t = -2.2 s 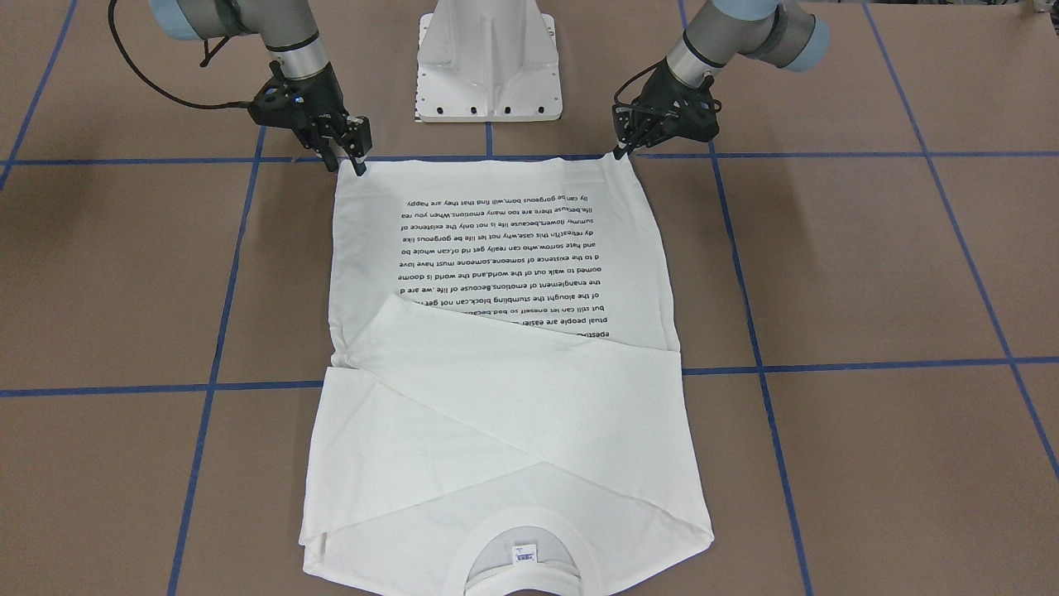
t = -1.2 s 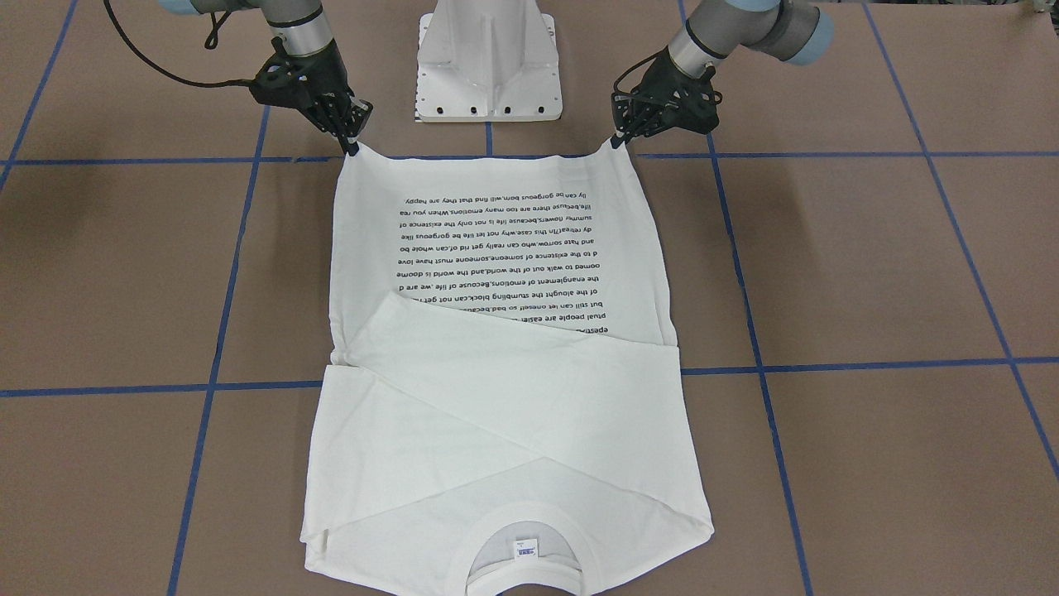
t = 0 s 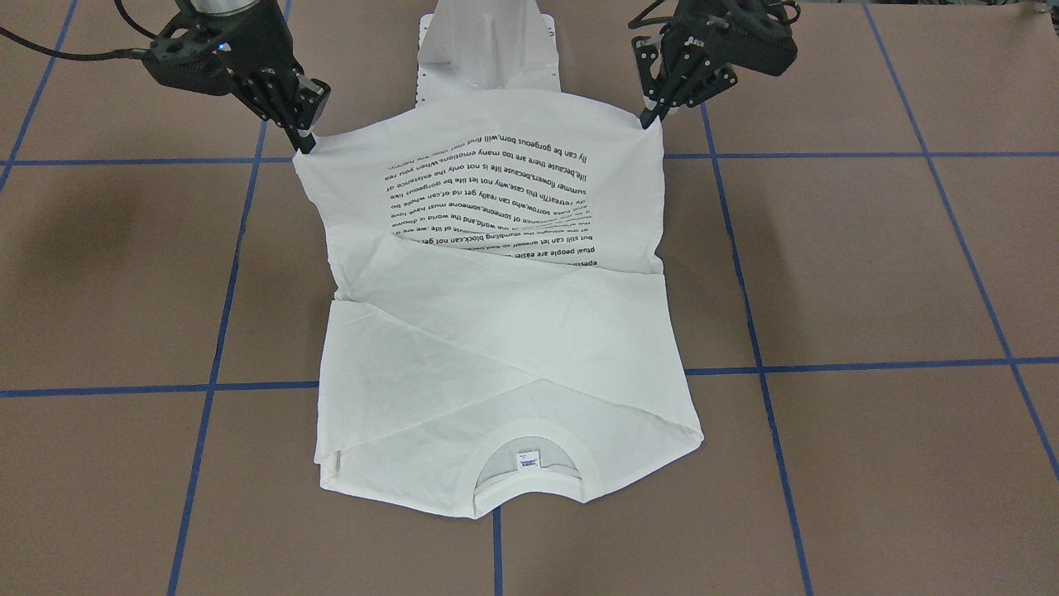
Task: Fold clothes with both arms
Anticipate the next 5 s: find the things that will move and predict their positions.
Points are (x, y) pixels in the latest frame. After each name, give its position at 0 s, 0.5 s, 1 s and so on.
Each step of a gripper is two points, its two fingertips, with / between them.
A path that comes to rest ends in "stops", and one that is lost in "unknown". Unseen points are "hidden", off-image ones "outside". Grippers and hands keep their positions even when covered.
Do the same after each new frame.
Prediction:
white t-shirt: (500, 305) (503, 362) (505, 384) stops
robot's left gripper: (648, 131)/(646, 130) (691, 231)/(688, 230) (707, 347)/(704, 347) (698, 406)/(696, 406) (697, 416)/(694, 416) (709, 365)/(665, 357) (689, 297)/(633, 285) (678, 286)/(626, 278) (678, 284)/(629, 277) (660, 278)/(629, 273) (643, 275)/(642, 274)
robot's right gripper: (308, 153)/(306, 152) (305, 247)/(302, 246) (321, 372)/(318, 371) (312, 433)/(309, 433) (330, 434)/(326, 433) (371, 427)/(309, 421) (375, 425)/(305, 420) (377, 423)/(307, 420) (380, 422)/(309, 418) (379, 418)/(308, 414) (374, 414)/(305, 411)

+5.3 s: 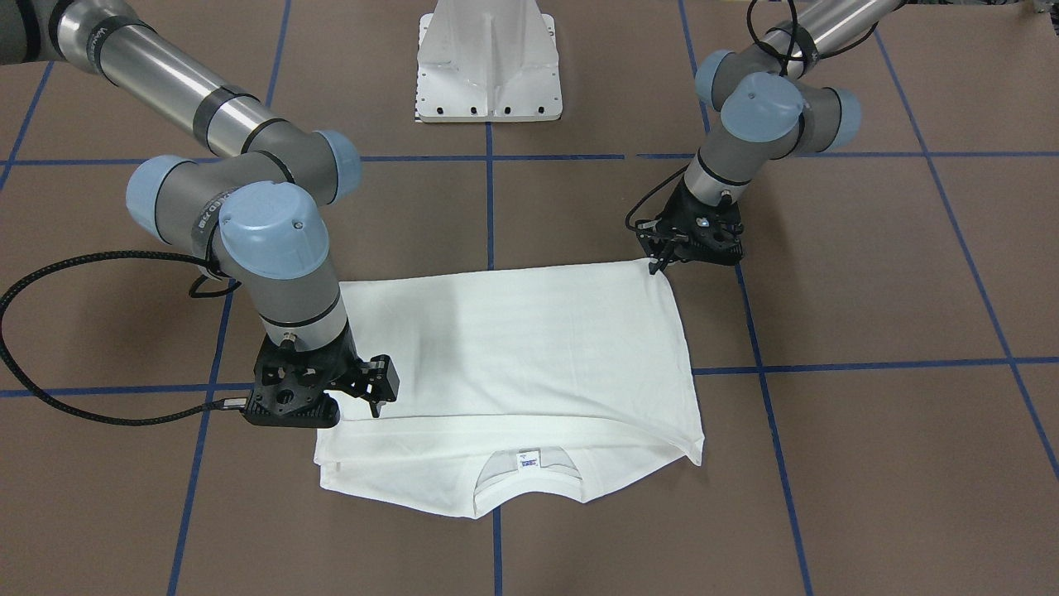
white t-shirt: (508, 386) (555, 405) (603, 425) (637, 439) stops
robot's left gripper: (668, 278)/(667, 277) (765, 336)/(764, 336) (822, 453)/(821, 453) (834, 481)/(818, 478) (857, 454)/(793, 437) (854, 447)/(788, 431) stops
robot's right gripper: (375, 412)/(305, 409) (379, 409)/(309, 407) (391, 400)/(321, 399) (426, 398)/(356, 397) (507, 422)/(439, 425) (533, 433)/(473, 439) (526, 437)/(480, 442) (522, 439)/(480, 443) (516, 441)/(476, 445) (502, 444)/(493, 445) (491, 421)/(489, 422)

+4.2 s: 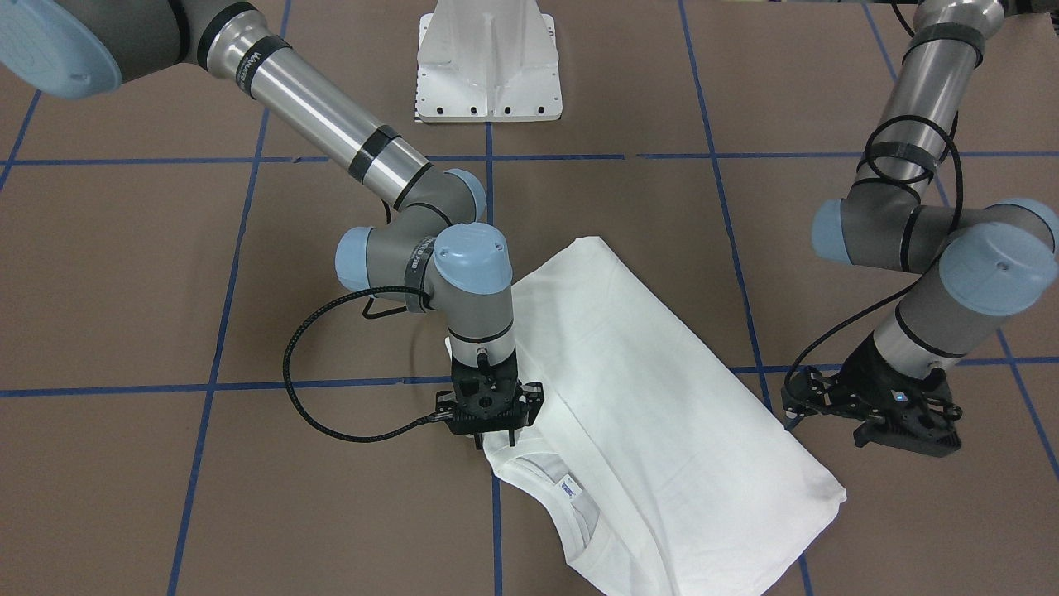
white t-shirt: (637, 439) (638, 437) (609, 421) (562, 396) (516, 372) stops
robot's left gripper: (852, 441)/(787, 426) (852, 441)/(787, 425) (852, 440)/(787, 425) (850, 439)/(785, 424) (847, 438)/(782, 422) (846, 437)/(781, 421) (844, 433)/(779, 416) (829, 423)/(766, 406) stops
robot's right gripper: (514, 442)/(478, 446) (504, 441)/(501, 442) (473, 388)/(470, 389) (421, 302)/(419, 302) (410, 268)/(399, 269) (452, 289)/(399, 290) (489, 362)/(426, 355) (478, 391)/(416, 385) (471, 389)/(411, 384) (463, 385)/(403, 384) (443, 387)/(383, 390)

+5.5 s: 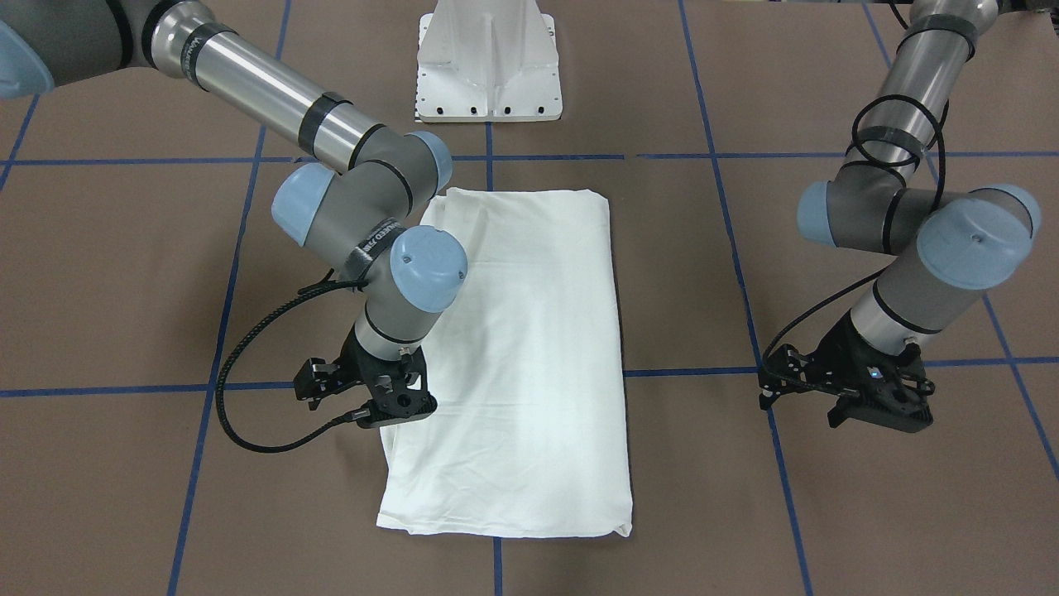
robot's left gripper: (827, 422)/(763, 405) (826, 422)/(763, 404) (826, 421)/(762, 403) (827, 416)/(764, 399) (828, 416)/(764, 399) (828, 416)/(764, 399) (827, 416)/(764, 398) (826, 415)/(763, 398) (822, 406)/(759, 389) (745, 307)/(690, 293) (667, 237)/(622, 226)
robot's right gripper: (379, 396)/(316, 405) (387, 385)/(322, 394) (476, 325)/(417, 321) (482, 270)/(427, 260) (471, 251)/(418, 241) (464, 250)/(411, 239) (418, 238)/(364, 227) (383, 212)/(327, 201) (425, 218)/(368, 215) (425, 204)/(371, 207) (415, 193)/(367, 197)

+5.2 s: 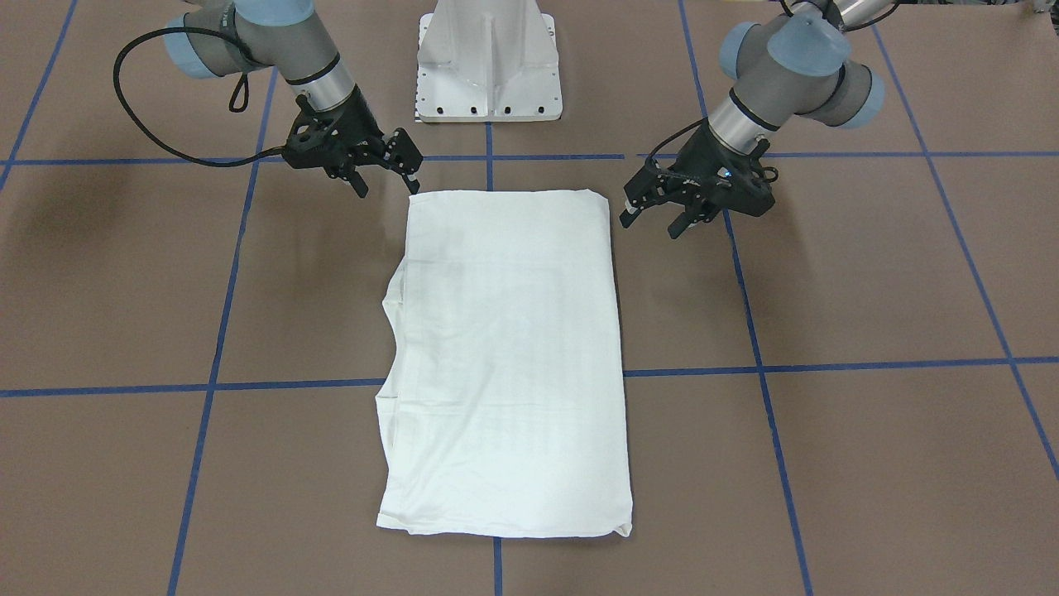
robot's left gripper: (651, 229)/(609, 219) (628, 220)/(588, 210) (613, 217)/(572, 208) (606, 217)/(569, 209) (592, 216)/(567, 210) (578, 213)/(577, 213) stops
robot's right gripper: (415, 193)/(368, 196) (416, 193)/(369, 196) (417, 193)/(369, 196) (417, 193)/(370, 196) (416, 193)/(369, 196) (419, 191)/(374, 190) (442, 188)/(405, 170) (461, 188)/(428, 167) (473, 199)/(443, 177) (472, 206)/(444, 184) (471, 210)/(446, 190)

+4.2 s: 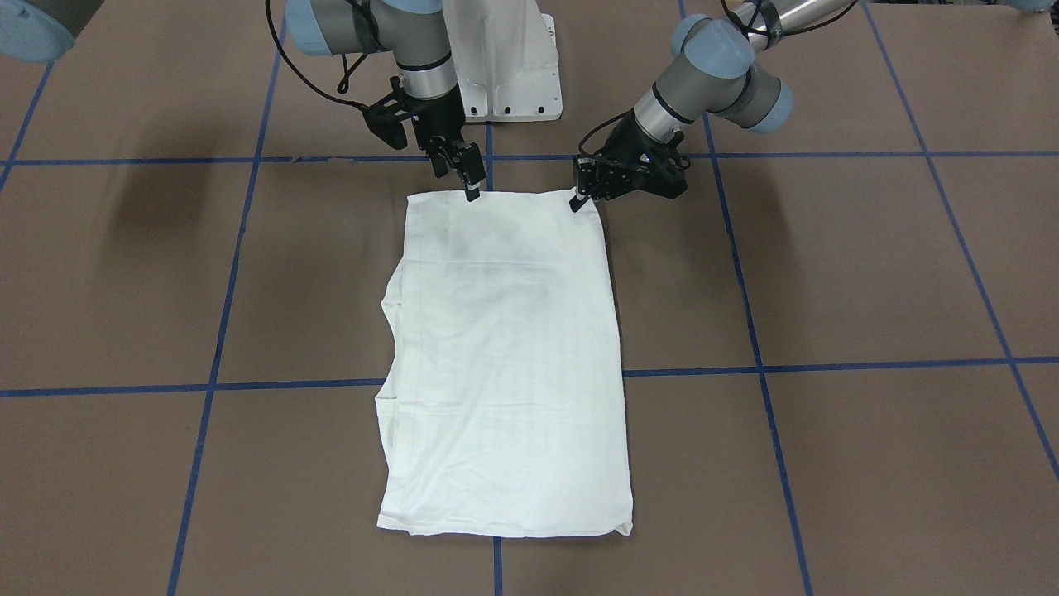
white t-shirt: (508, 368) (508, 368) (508, 368) (508, 368) (508, 368) (508, 368) (506, 327) (505, 285) (506, 289) (508, 293) (510, 329)
robot's left gripper: (573, 211)/(571, 210) (573, 211)/(571, 210) (573, 211)/(571, 210) (572, 210)/(571, 210) (572, 210)/(570, 209) (572, 209)/(570, 209) (566, 189)/(564, 188) (569, 125)/(568, 124) (565, 119)/(563, 118) (573, 192)/(570, 191) (598, 313)/(595, 313)
robot's right gripper: (473, 202)/(444, 180) (472, 209)/(445, 187) (468, 212)/(444, 191) (463, 213)/(438, 193) (462, 211)/(446, 199) (458, 206)/(457, 205) (453, 189)/(452, 188) (445, 117)/(444, 116) (440, 127)/(438, 126) (435, 192)/(434, 191) (450, 308)/(448, 307)

